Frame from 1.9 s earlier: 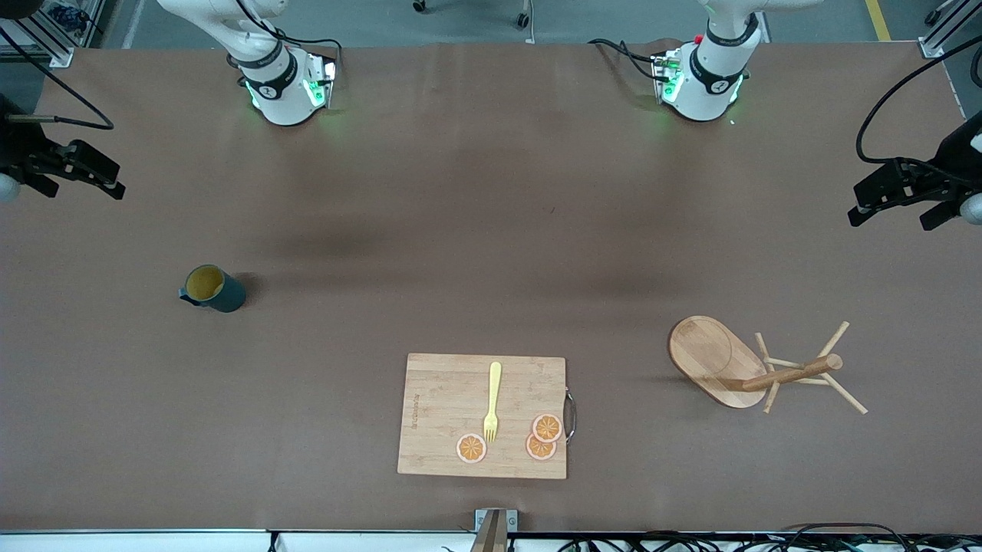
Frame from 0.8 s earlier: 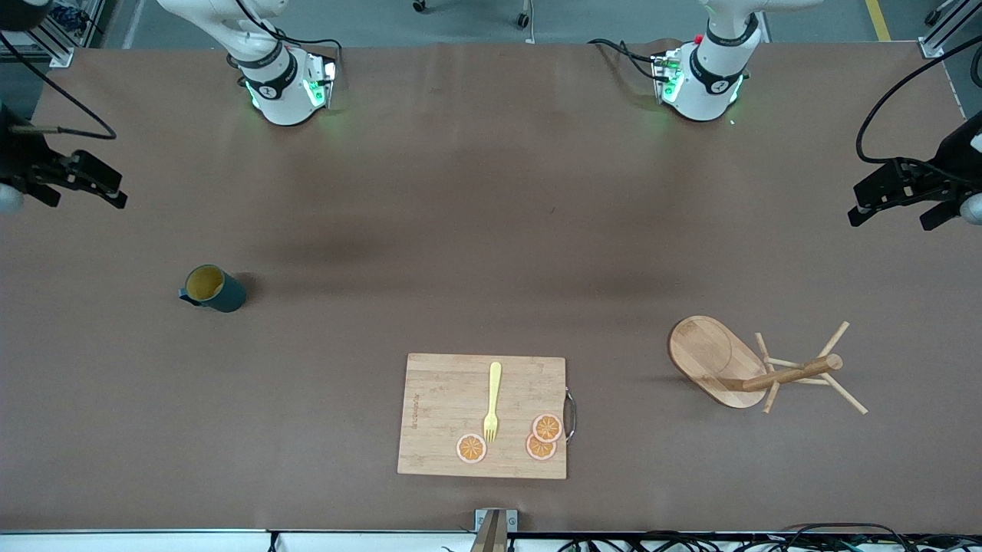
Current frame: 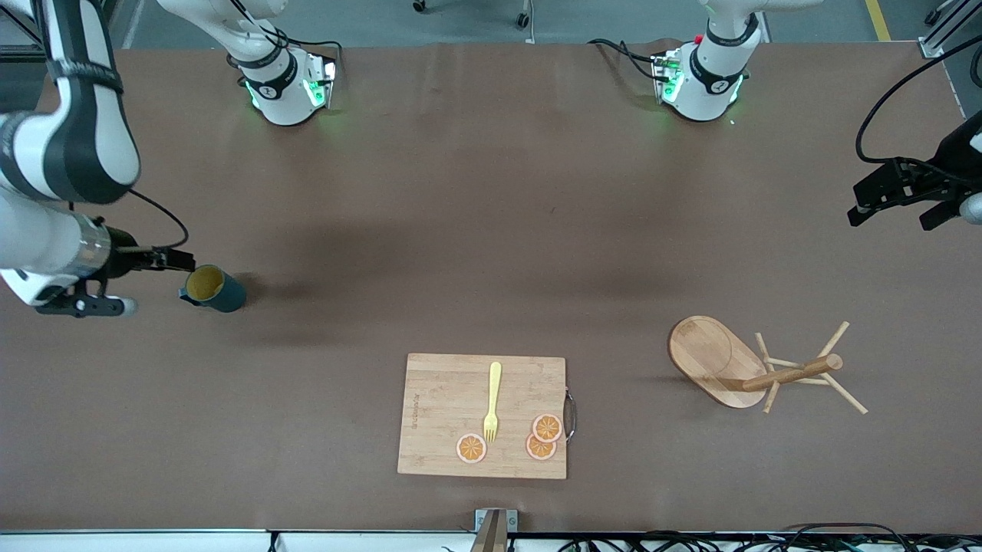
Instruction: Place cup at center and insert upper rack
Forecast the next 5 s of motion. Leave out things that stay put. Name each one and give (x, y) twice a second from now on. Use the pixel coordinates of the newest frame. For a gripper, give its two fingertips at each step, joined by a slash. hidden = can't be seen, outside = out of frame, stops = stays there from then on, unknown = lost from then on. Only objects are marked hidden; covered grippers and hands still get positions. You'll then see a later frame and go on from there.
dark teal mug: (213, 288) (213, 288) (213, 288) (213, 288) (216, 286) (233, 282) (325, 270) (411, 261) hidden hidden hidden
robot's left gripper: (854, 221)/(920, 225) (854, 221)/(920, 225) (854, 221)/(920, 225) (854, 221)/(920, 225) (854, 221)/(920, 225) (854, 221)/(920, 225) (855, 221)/(921, 225) (856, 221)/(922, 225) (842, 220)/(908, 225) (790, 211)/(856, 220) (744, 203)/(809, 208)
robot's right gripper: (142, 264)/(191, 265) (191, 279)/(234, 280) (203, 279)/(243, 279) (210, 282)/(240, 283) (224, 283)/(227, 283) (235, 271)/(237, 270) (338, 254)/(340, 254) (467, 243)/(469, 243) (542, 216)/(544, 216) (571, 205)/(574, 205) (573, 209)/(578, 210)

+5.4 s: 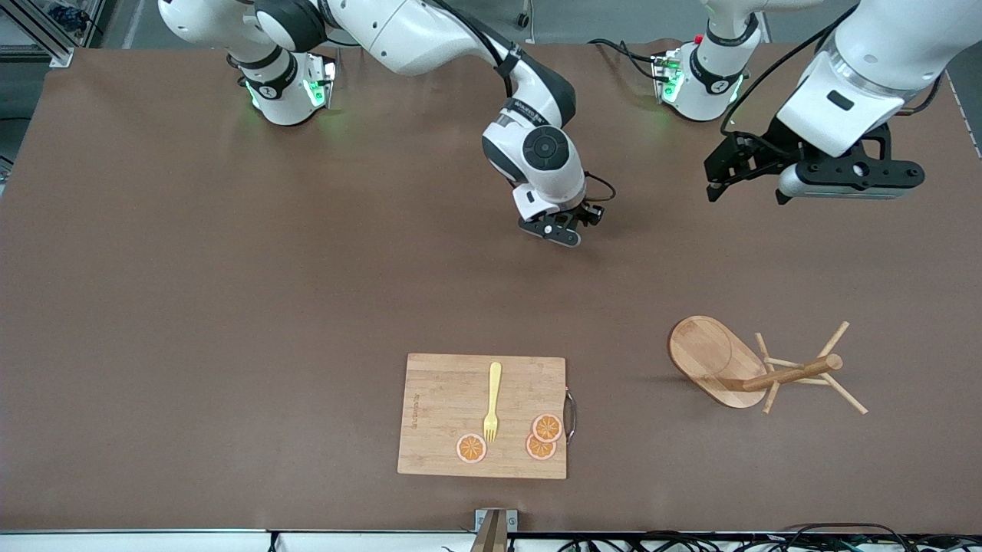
robot's left gripper: (712, 196)/(775, 199) (668, 183)/(730, 185) (626, 165)/(688, 167) (556, 135)/(614, 134) (497, 125)/(548, 119) (485, 129)/(530, 120) (476, 147)/(517, 139) (481, 157)/(519, 148) (493, 171)/(529, 161) (491, 182)/(527, 173) (496, 195)/(530, 186)
robot's right gripper: (565, 213)/(586, 220) (563, 214)/(601, 229) (437, 253)/(479, 278) (249, 300)/(294, 324) (69, 283)/(128, 287) (46, 258)/(109, 258) (57, 230)/(119, 229) (70, 208)/(132, 208) (66, 208)/(128, 207) stops

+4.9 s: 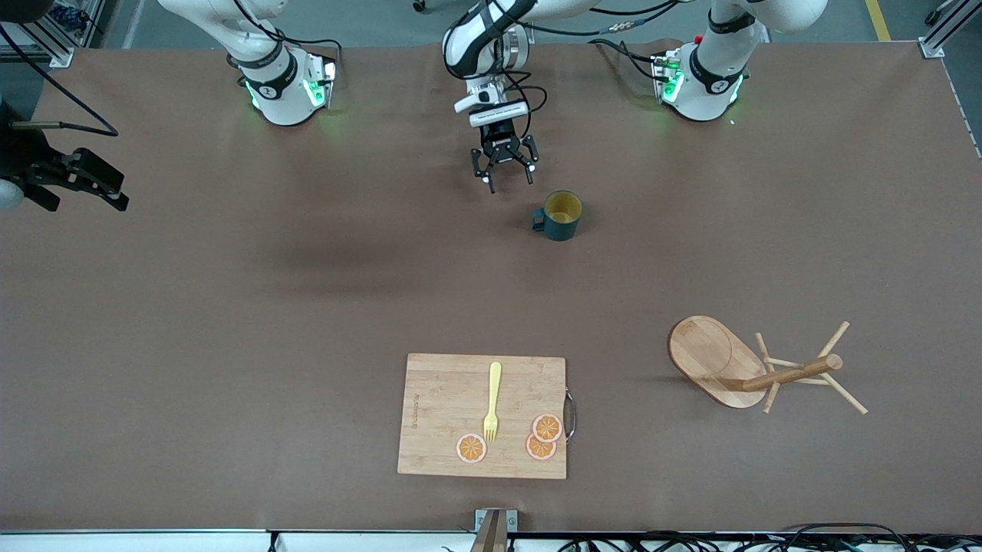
dark teal mug: (560, 216) (560, 216) (560, 216) (560, 216) (560, 216) (555, 216) (548, 218) (544, 219) (531, 210) (542, 230) (559, 252)
robot's left gripper: (495, 193)/(530, 184) (501, 207)/(532, 200) (502, 217)/(532, 209) (507, 224)/(536, 215) (509, 229)/(538, 221) (512, 231)/(532, 225) (521, 232)/(527, 230) (521, 233)/(522, 232) (505, 228)/(506, 227) (492, 235)/(494, 234) (515, 266)/(517, 264)
robot's right gripper: (60, 205)/(123, 205) (61, 205)/(124, 205) (63, 205)/(126, 205) (63, 205)/(126, 204) (62, 204)/(125, 204) (63, 204)/(126, 204) (78, 205)/(141, 202) (84, 205)/(147, 202) stops

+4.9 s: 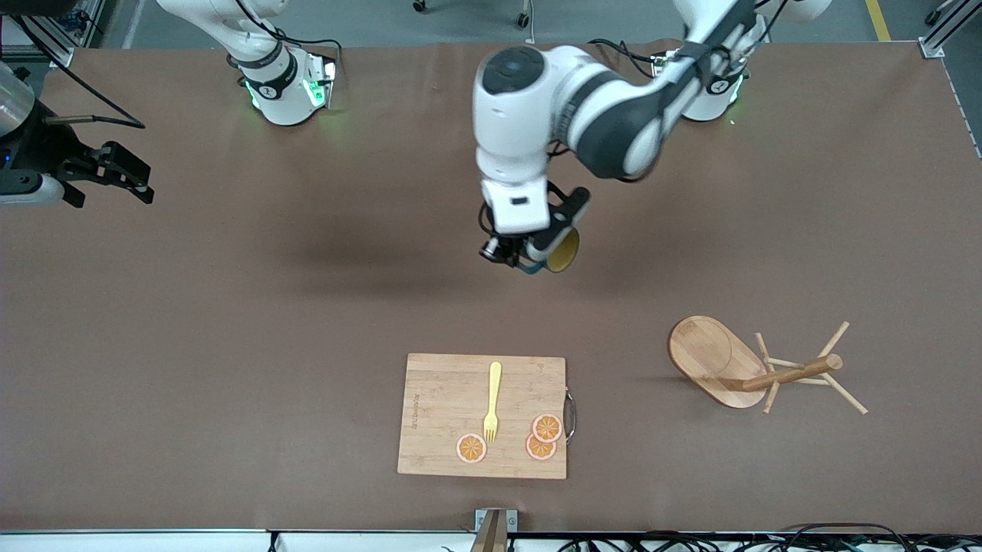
dark teal mug: (554, 250) (596, 268) (638, 286) (673, 307) (709, 329) (745, 351) (752, 356) (758, 360) (764, 363) stops
robot's left gripper: (510, 263)/(511, 261) (565, 293)/(566, 291) (625, 322)/(626, 320) (696, 355)/(695, 352) (731, 385)/(730, 382) (757, 391)/(756, 389) (768, 395)/(767, 391) (811, 419)/(792, 376) (843, 355)/(832, 301) (832, 279)/(859, 244) (837, 250)/(893, 240)
robot's right gripper: (85, 202)/(148, 198) (86, 201)/(149, 197) (85, 200)/(148, 197) (84, 200)/(147, 197) (83, 200)/(146, 197) (83, 200)/(146, 197) (82, 200)/(145, 197) (80, 200)/(143, 197) (80, 200)/(143, 197) (70, 199)/(133, 197) (56, 198)/(118, 199)

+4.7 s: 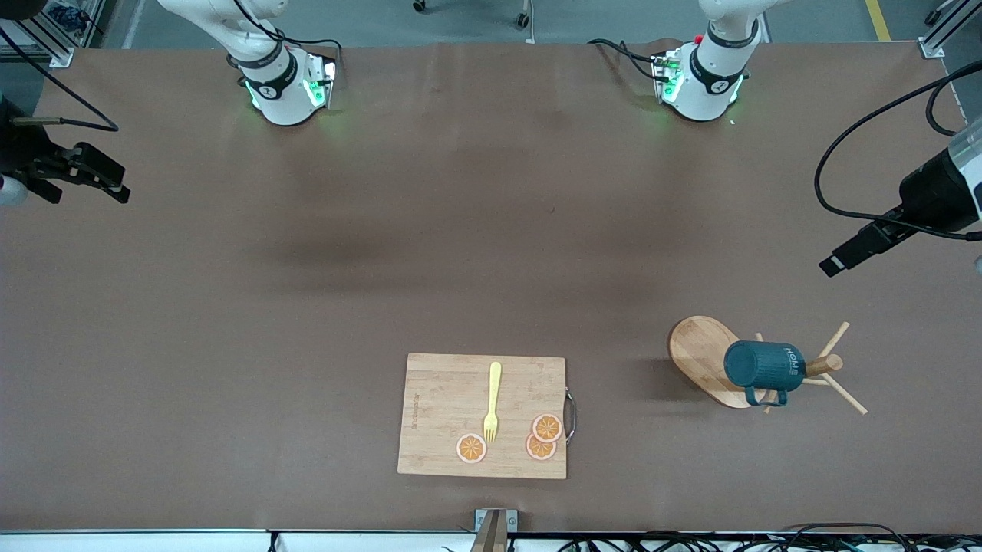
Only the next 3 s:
robot's left gripper: (828, 270)/(868, 244) (844, 243)/(904, 236) (859, 217)/(927, 216) (847, 214)/(915, 214) stops

